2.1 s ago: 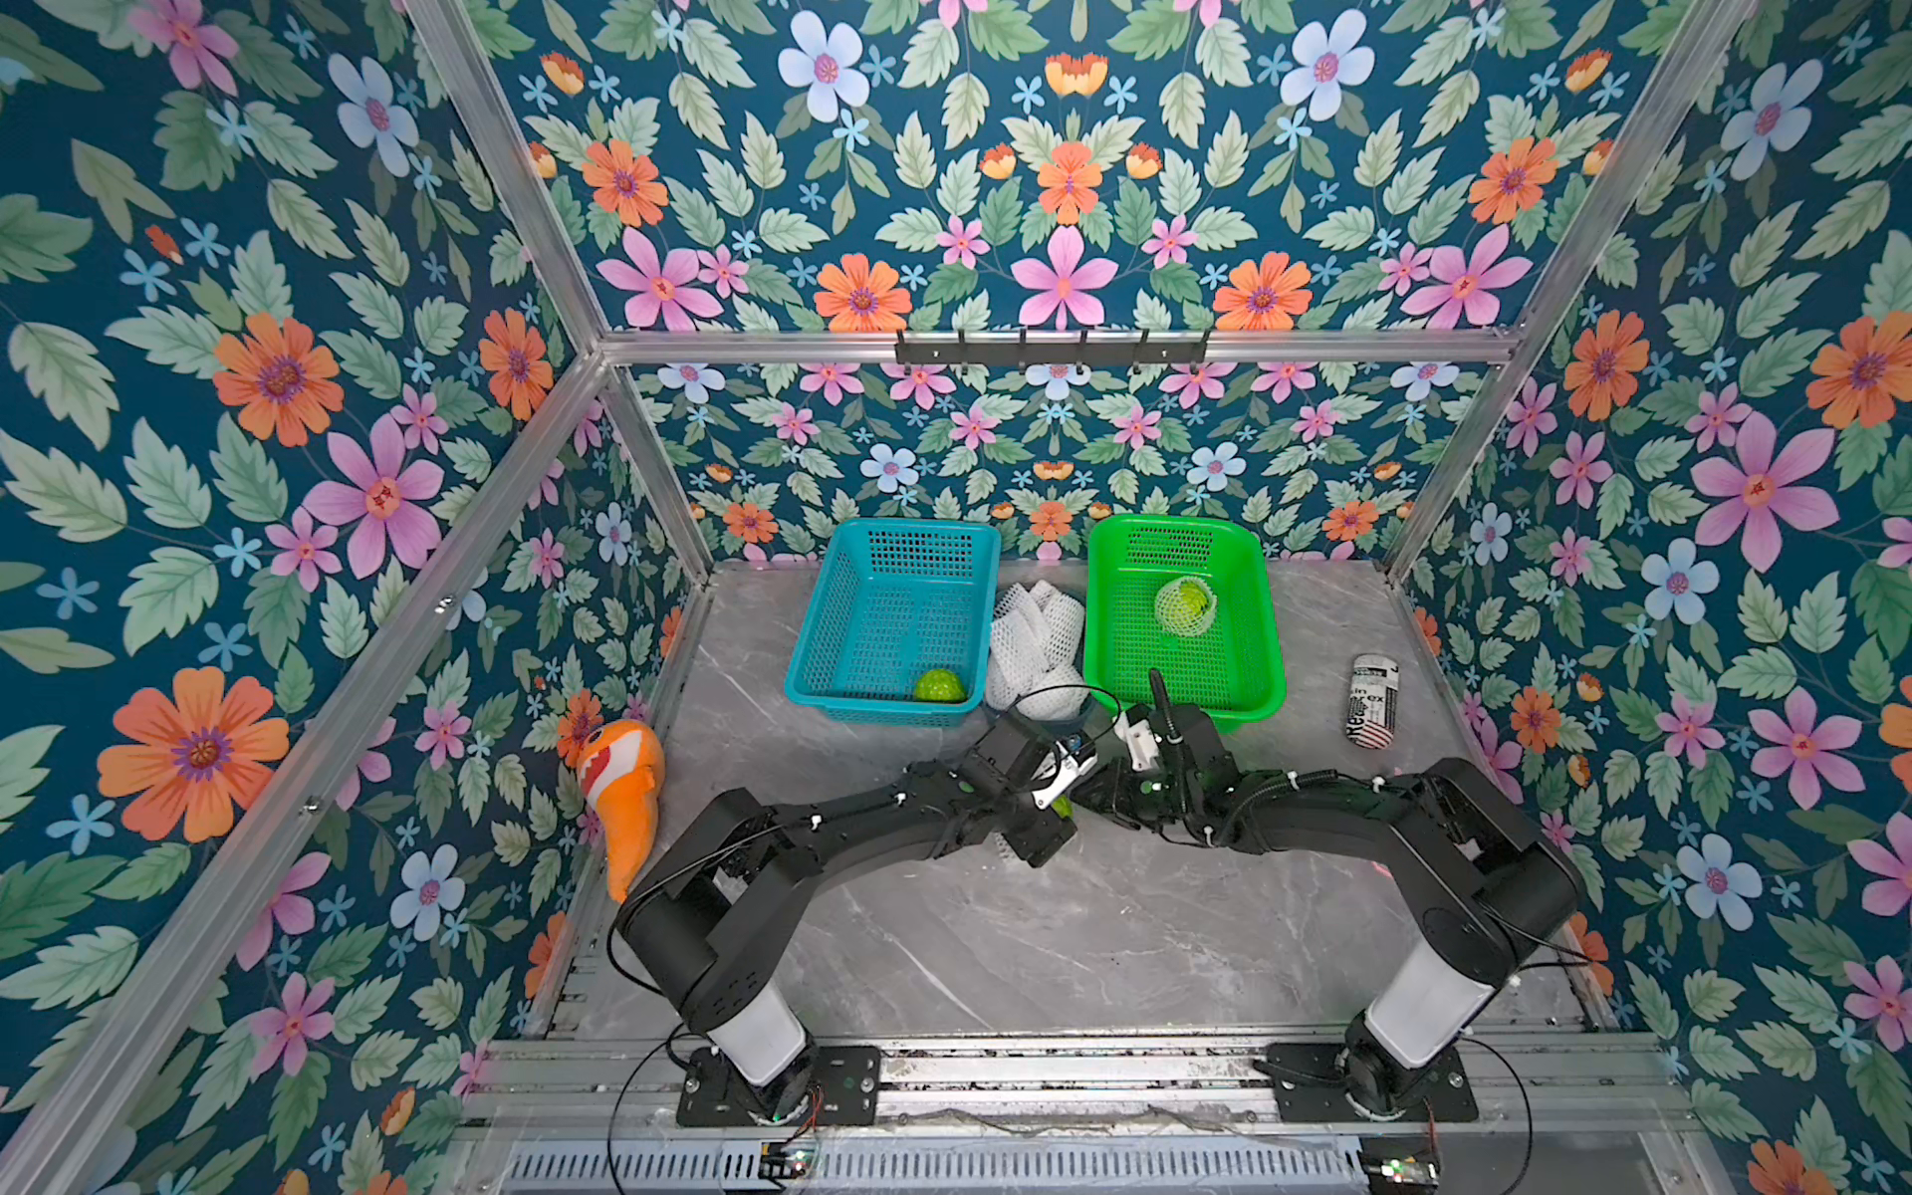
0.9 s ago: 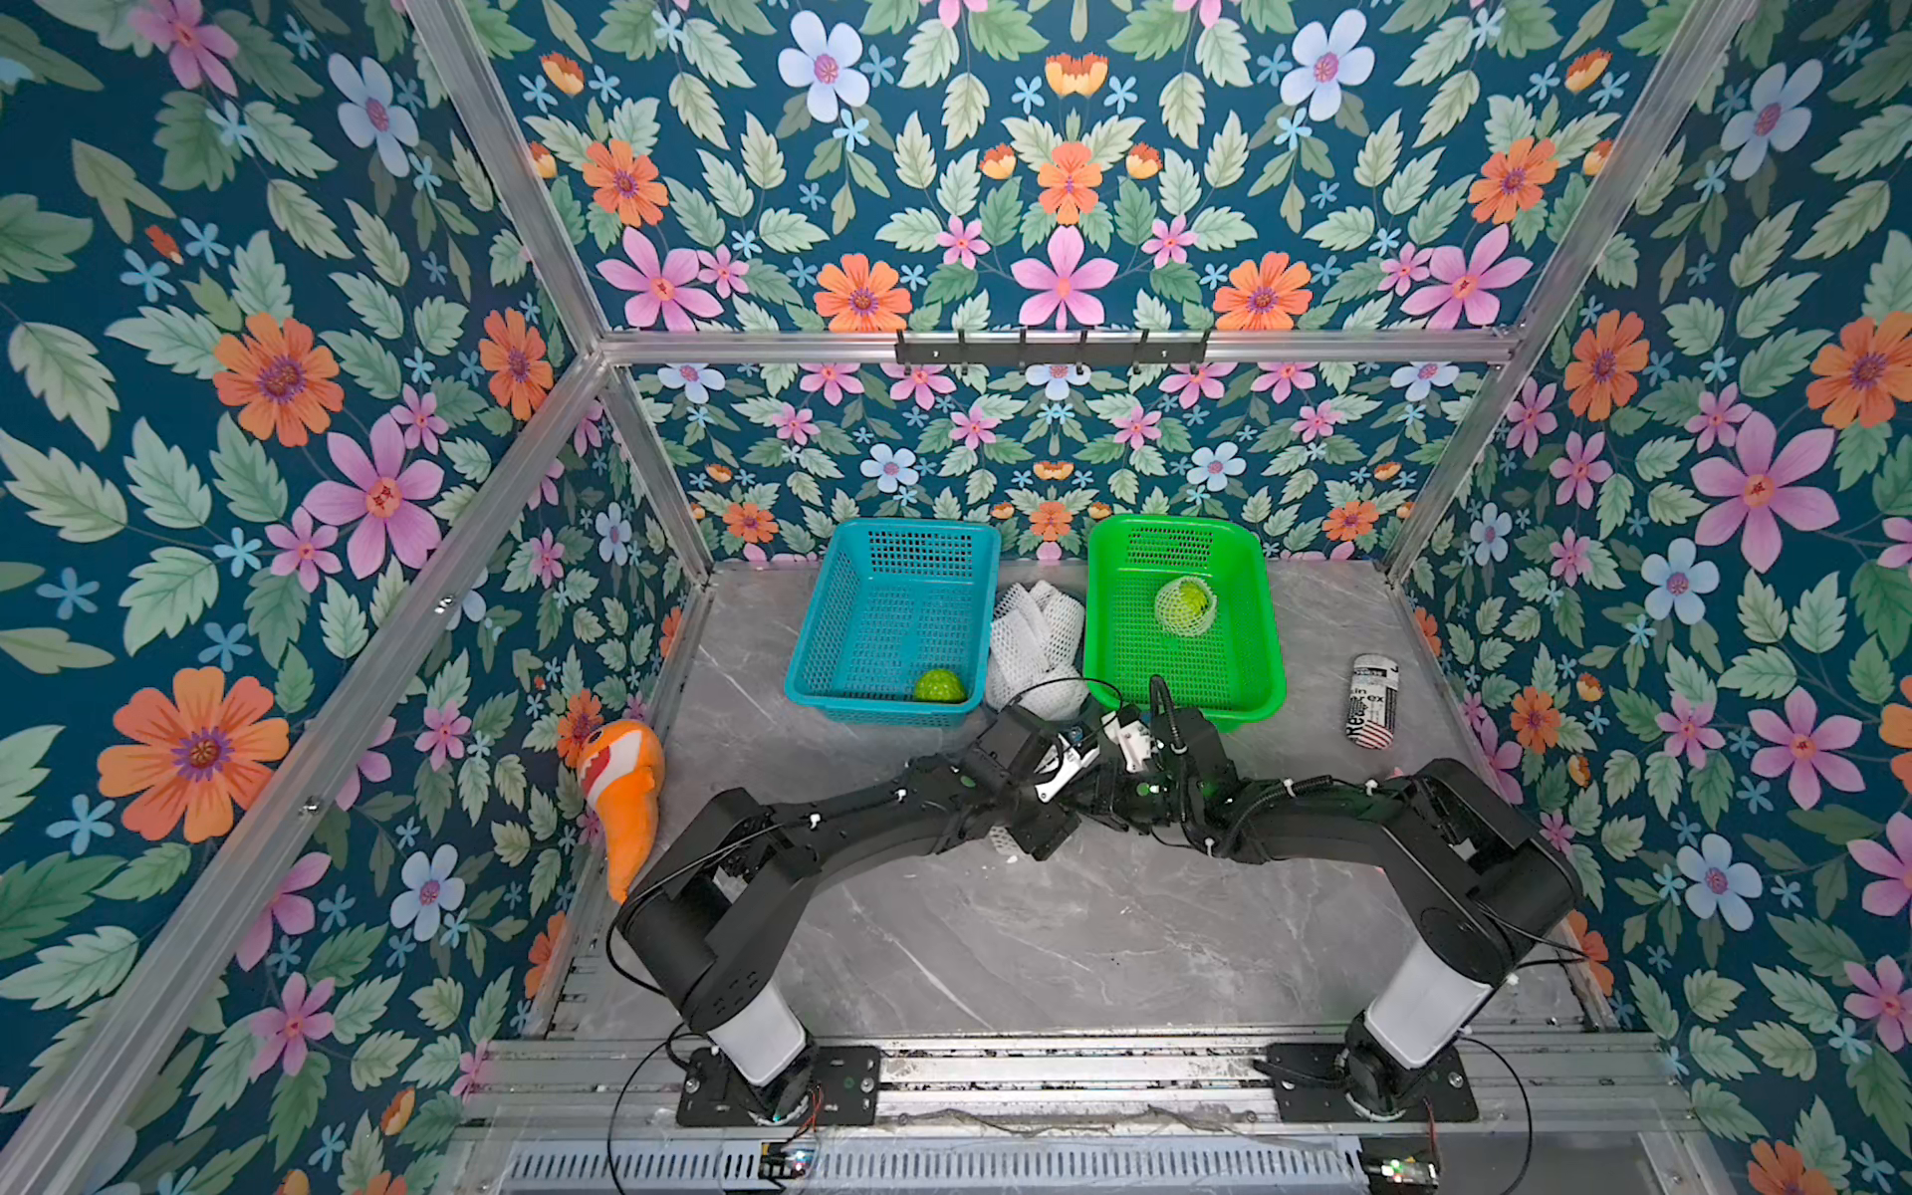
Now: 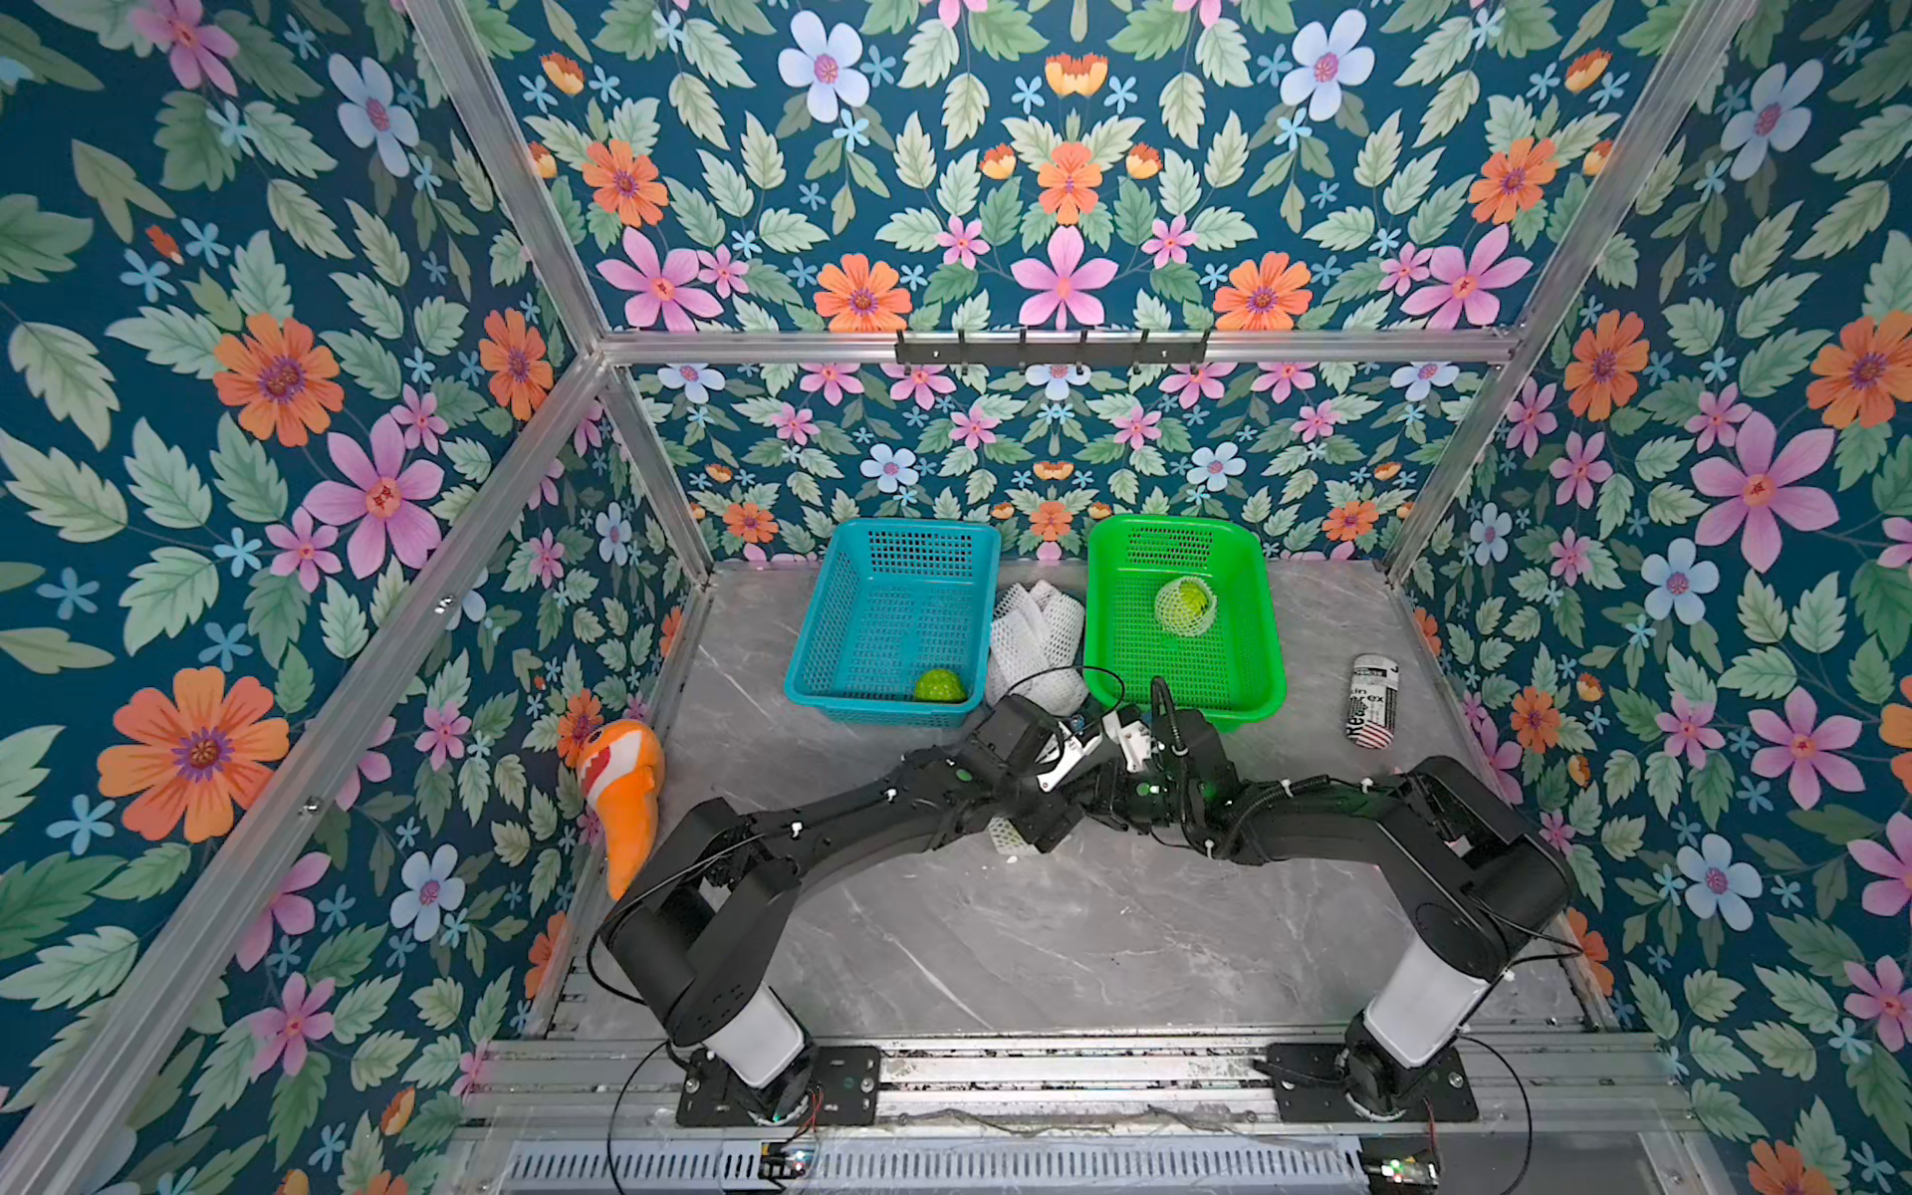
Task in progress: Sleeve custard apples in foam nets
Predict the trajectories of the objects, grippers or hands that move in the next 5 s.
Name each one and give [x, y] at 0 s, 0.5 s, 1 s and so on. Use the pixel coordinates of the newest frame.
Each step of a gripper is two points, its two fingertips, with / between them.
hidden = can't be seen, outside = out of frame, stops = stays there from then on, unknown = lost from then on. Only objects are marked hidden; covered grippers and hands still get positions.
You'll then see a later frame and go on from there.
white foam net: [1034, 822] [1037, 825] [1037, 822] [1037, 821] [1041, 818] [1053, 817] [1064, 816] [1073, 816] stops
left gripper: [1075, 810]/[1052, 834] [1055, 798]/[1034, 828] [1004, 795]/[1001, 828] [1011, 798]/[1005, 827] [1020, 799]/[1014, 823] [1034, 786]/[1026, 811] [1049, 779]/[1039, 805] [1066, 783]/[1053, 807] stops
right gripper: [1061, 789]/[1064, 798] [1061, 789]/[1067, 798] [1061, 789]/[1064, 798] [1058, 798]/[1061, 807] [1063, 802]/[1066, 810] [1081, 808]/[1086, 817] [1097, 814]/[1102, 823] [1105, 819]/[1108, 828] [1105, 819]/[1108, 828] [1113, 806]/[1119, 815] [1110, 795]/[1116, 803]

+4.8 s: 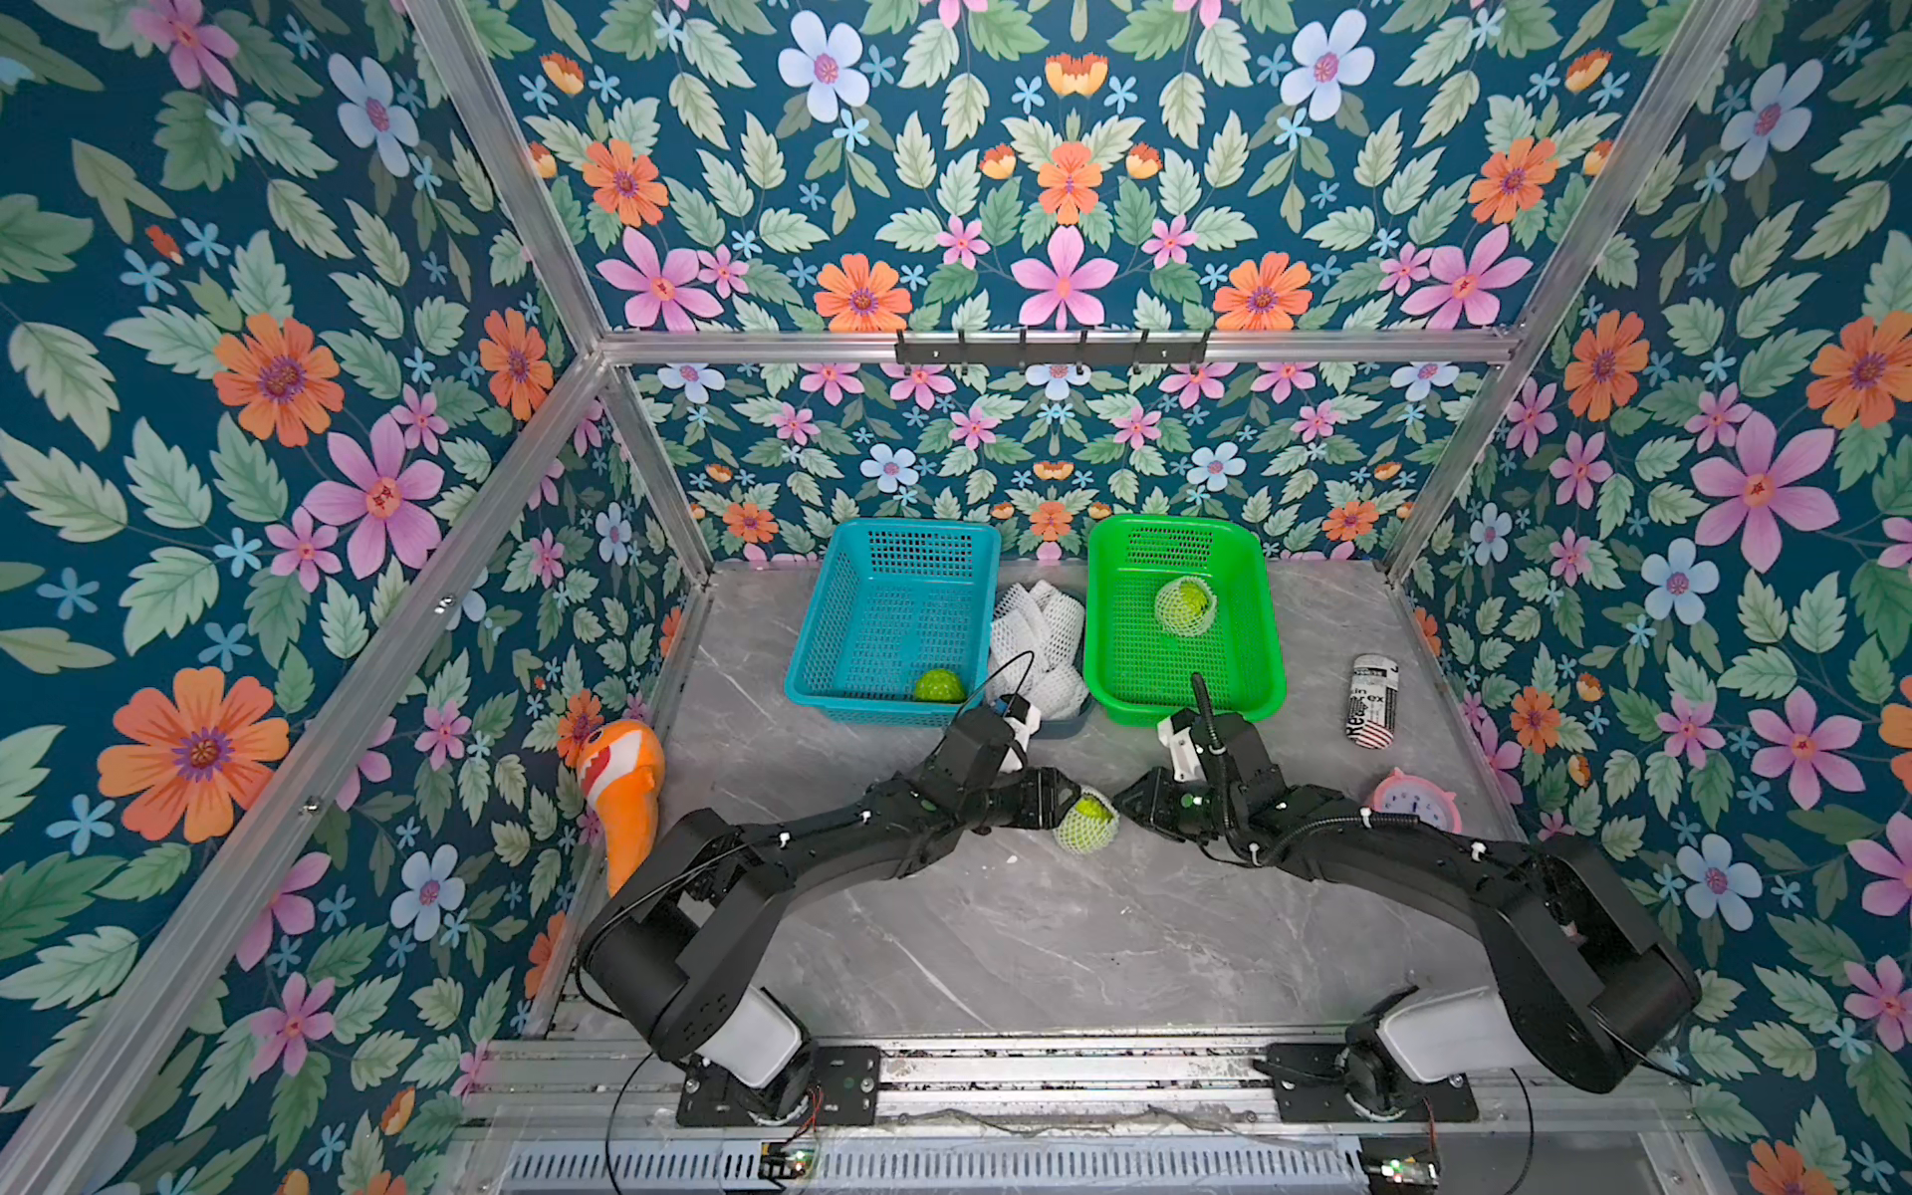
green custard apple: [1084, 819] [1077, 819] [1078, 816] [1079, 820] [1079, 821] [1079, 820] [1079, 819] hidden [1068, 724] [1064, 878] [1070, 933]
white foam net: [1084, 822] [1077, 822] [1075, 822] [1078, 822] [1079, 821] [1079, 820] [1079, 819] hidden [1062, 723] [1061, 876] [1070, 933]
left gripper: [1079, 786]/[1064, 810] [1076, 781]/[1061, 807] [1025, 797]/[1015, 828] [987, 826]/[980, 858] [982, 834]/[975, 867] [984, 834]/[976, 868] [986, 832]/[977, 868] [986, 818]/[978, 854] [982, 764]/[976, 802] [1000, 707]/[991, 744] [988, 748]/[978, 787]
right gripper: [1111, 798]/[1117, 807] [1107, 788]/[1113, 797] [1086, 779]/[1098, 801] [1057, 794]/[1093, 810] [1049, 806]/[1097, 814] [1051, 813]/[1102, 817] [1052, 813]/[1104, 814] [1055, 772]/[1096, 780] [1065, 695]/[1095, 724] [1064, 710]/[1104, 735] [1084, 792]/[1122, 823]

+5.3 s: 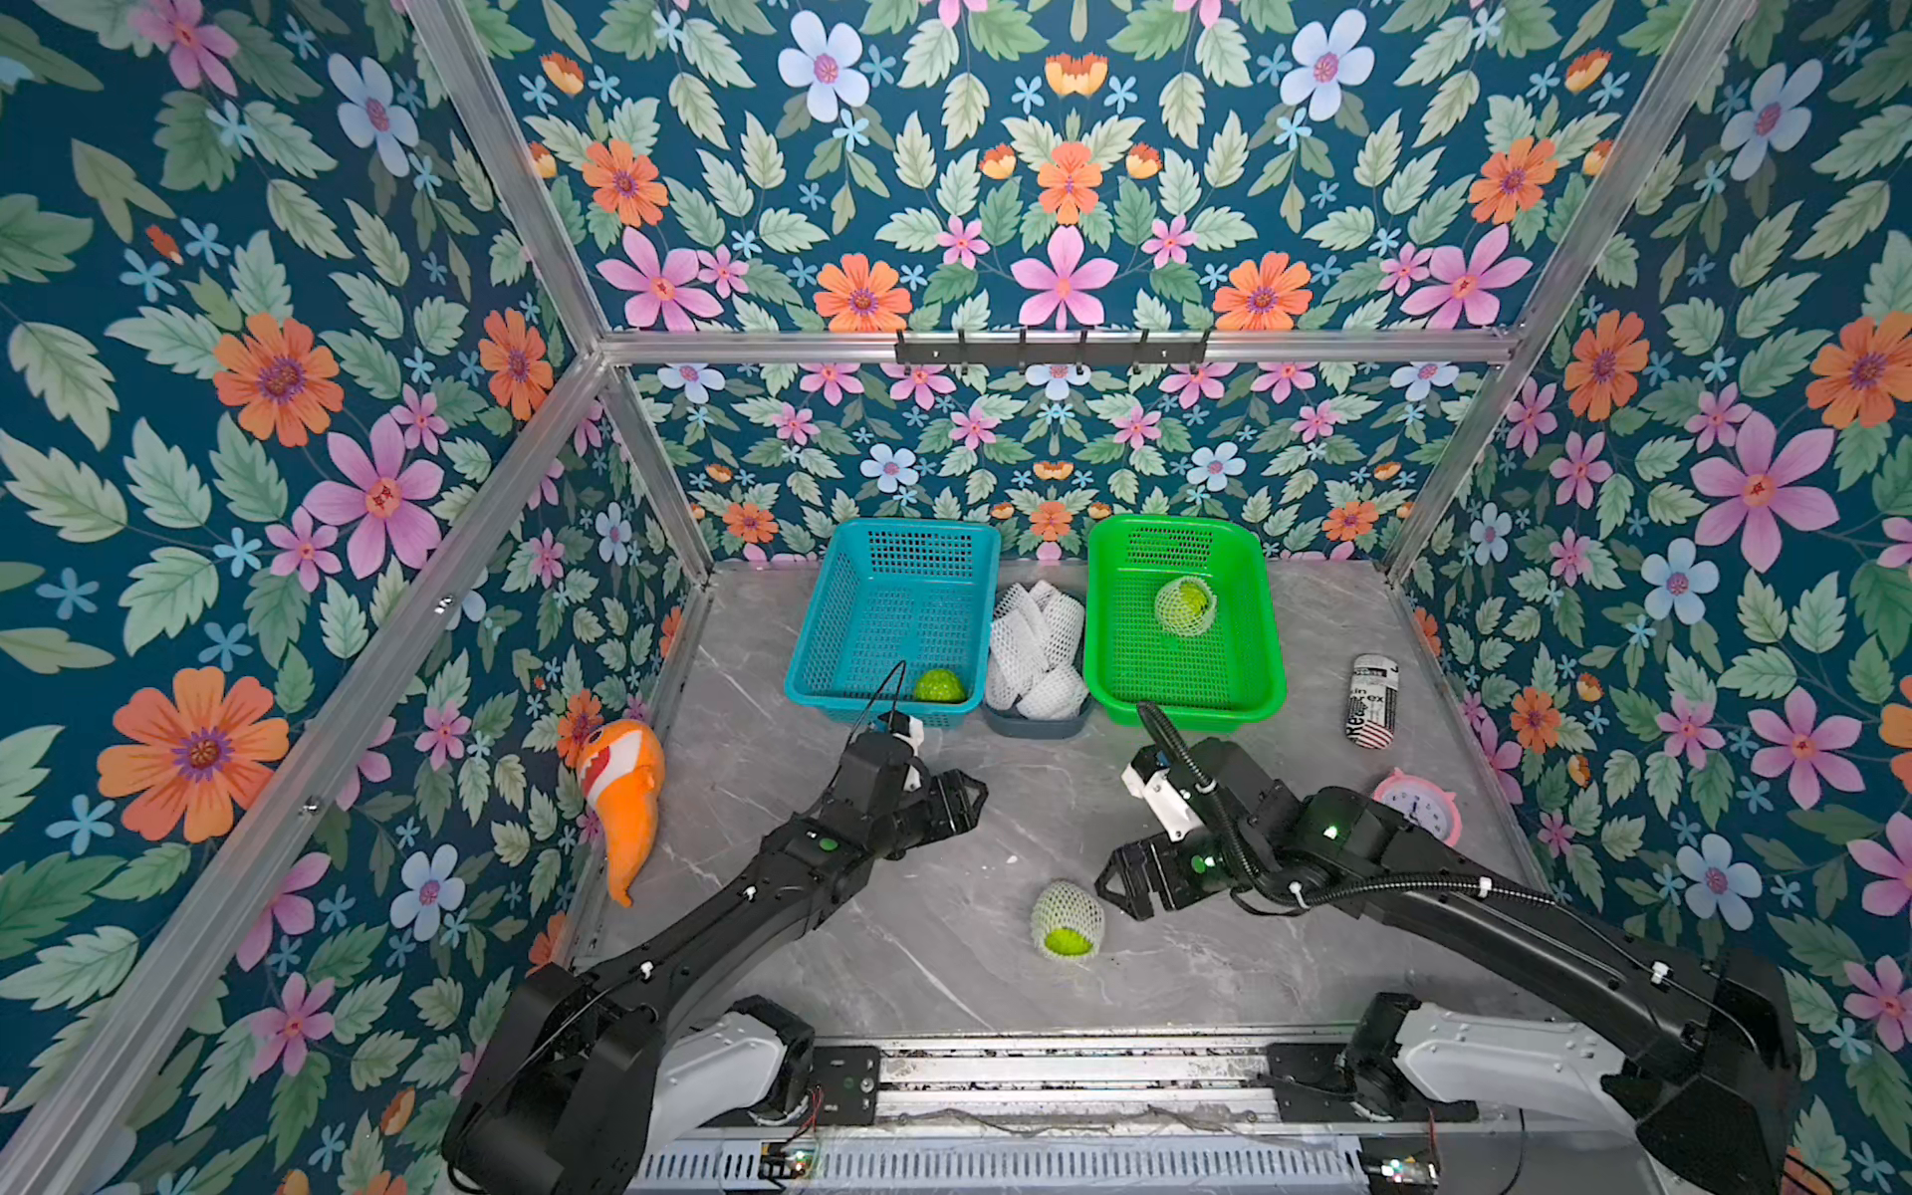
green custard apple: [1067, 926] [1070, 892] [1070, 899] [1074, 901] [1082, 866] [1089, 789] [1095, 704] [1119, 664] [1147, 627] stops
white foam net: [1067, 920] [1070, 892] [1070, 899] [1074, 901] [1080, 866] [1087, 789] [1095, 704] [1119, 664] [1147, 627] stops
left gripper: [986, 786]/[974, 825] [962, 817]/[954, 853] [951, 836]/[945, 869] [953, 836]/[947, 869] [957, 828]/[949, 862] [973, 802]/[962, 839] [998, 769]/[983, 808] [1010, 754]/[991, 794] [1022, 741]/[998, 783] stops
right gripper: [1096, 881]/[1129, 914] [1070, 874]/[1100, 922] [1037, 893]/[1092, 904] [1043, 907]/[1101, 900] [1056, 874]/[1100, 877] [1067, 795]/[1103, 812] [1077, 705]/[1113, 731] [1101, 660]/[1132, 688] [1129, 618]/[1153, 648] stops

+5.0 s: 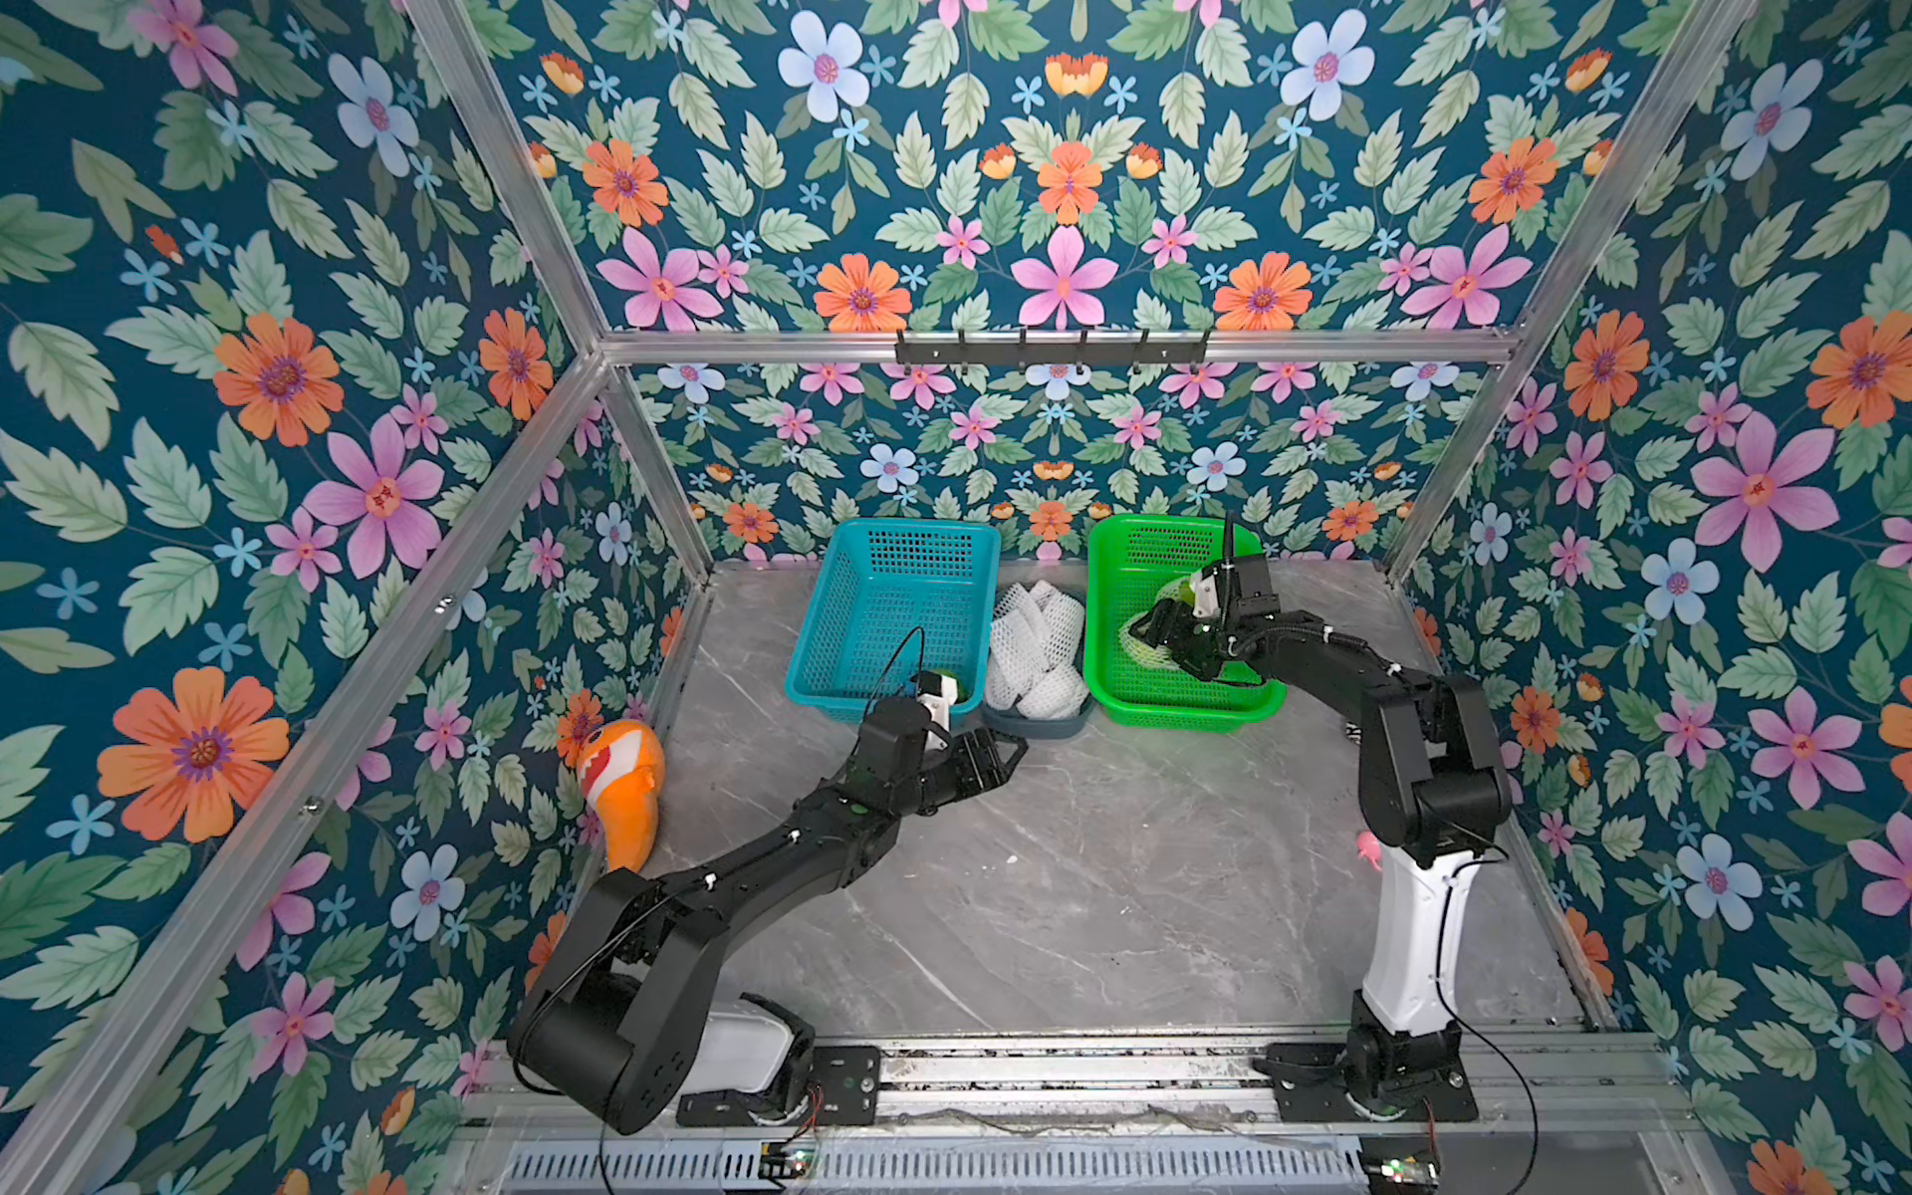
green custard apple: [938, 687] [938, 687] [938, 687] [938, 687] [938, 687] [937, 686] [934, 675] [943, 664] [1004, 733] [1059, 806] [1071, 830]
left gripper: [1028, 744]/[1004, 780] [1022, 703]/[1006, 738] [1016, 656]/[1008, 690] [1010, 609]/[1010, 642] [986, 633]/[961, 662] [966, 657]/[920, 680] [961, 668]/[911, 677] [970, 654]/[919, 663] [1031, 724]/[980, 729] [1087, 801]/[1034, 798] [1101, 827]/[1044, 819]
right gripper: [1129, 630]/[1162, 657] [1133, 651]/[1165, 682] [1137, 675]/[1168, 707] [1141, 699]/[1171, 732] [1141, 719]/[1173, 755] [1141, 735]/[1173, 774] [1138, 734]/[1171, 773] [1142, 731]/[1177, 771] [1172, 740]/[1204, 782] [1192, 758]/[1221, 799] [1192, 767]/[1219, 806]

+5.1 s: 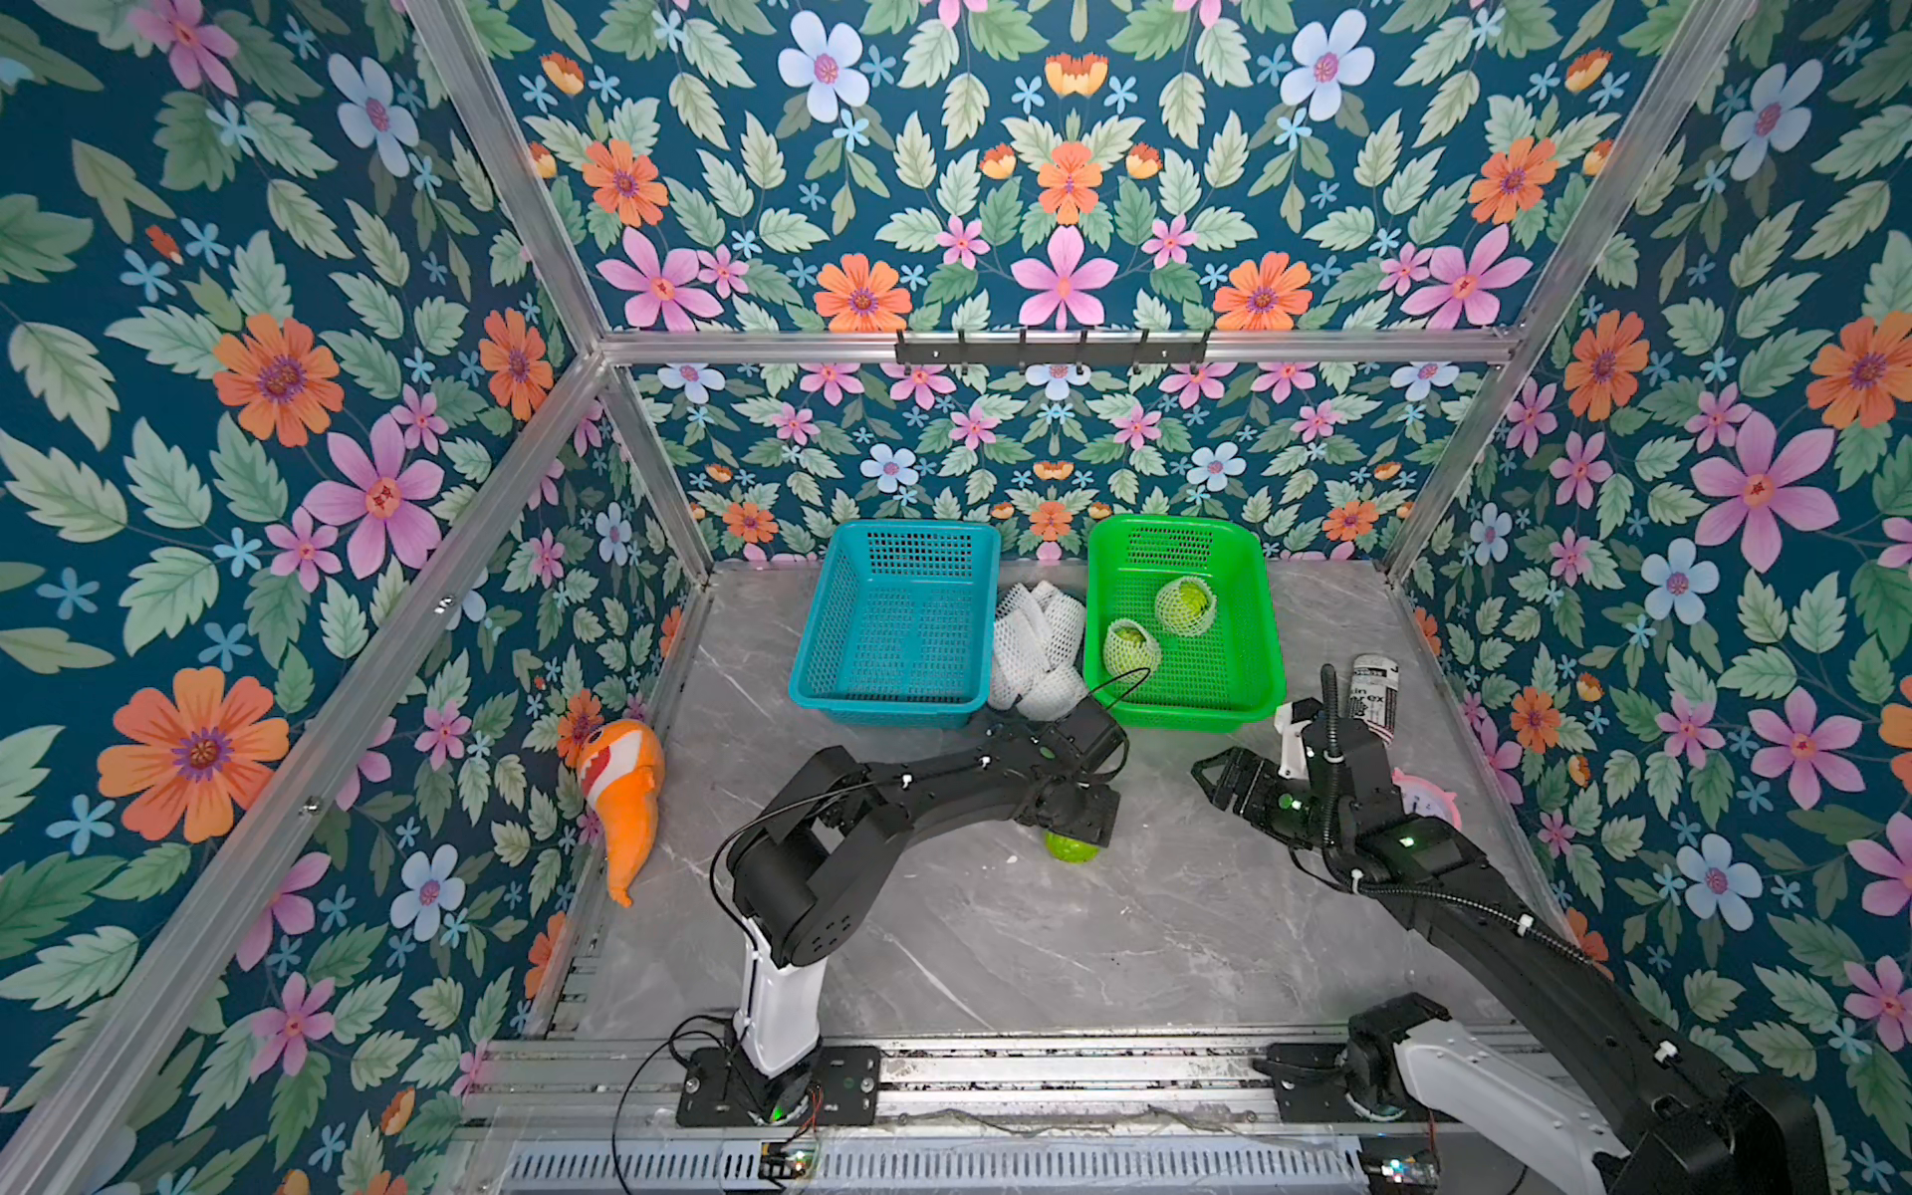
white foam net: [1025, 633] [1025, 633] [1025, 633] [1025, 633] [1025, 633] [1025, 635] [1031, 627] [1049, 612] [1069, 575] [1055, 572] [1043, 580]
left gripper: [1102, 831]/[1046, 822] [1093, 793]/[1039, 789] [971, 730]/[949, 757] [932, 754]/[902, 784] [932, 762]/[902, 792] [932, 758]/[903, 788] [931, 726]/[912, 757] [939, 654]/[936, 689] [971, 617]/[975, 650] [990, 607]/[1001, 634] [995, 609]/[1004, 636]
right gripper: [1192, 768]/[1219, 807] [1180, 739]/[1210, 777] [1113, 665]/[1140, 693] [1041, 639]/[1068, 657] [1004, 636]/[1034, 654] [1019, 646]/[1031, 655] [1037, 637]/[1045, 647] [1053, 626]/[1059, 638] [1067, 587]/[1070, 597] [1052, 584]/[1055, 593] [1040, 592]/[1043, 600]

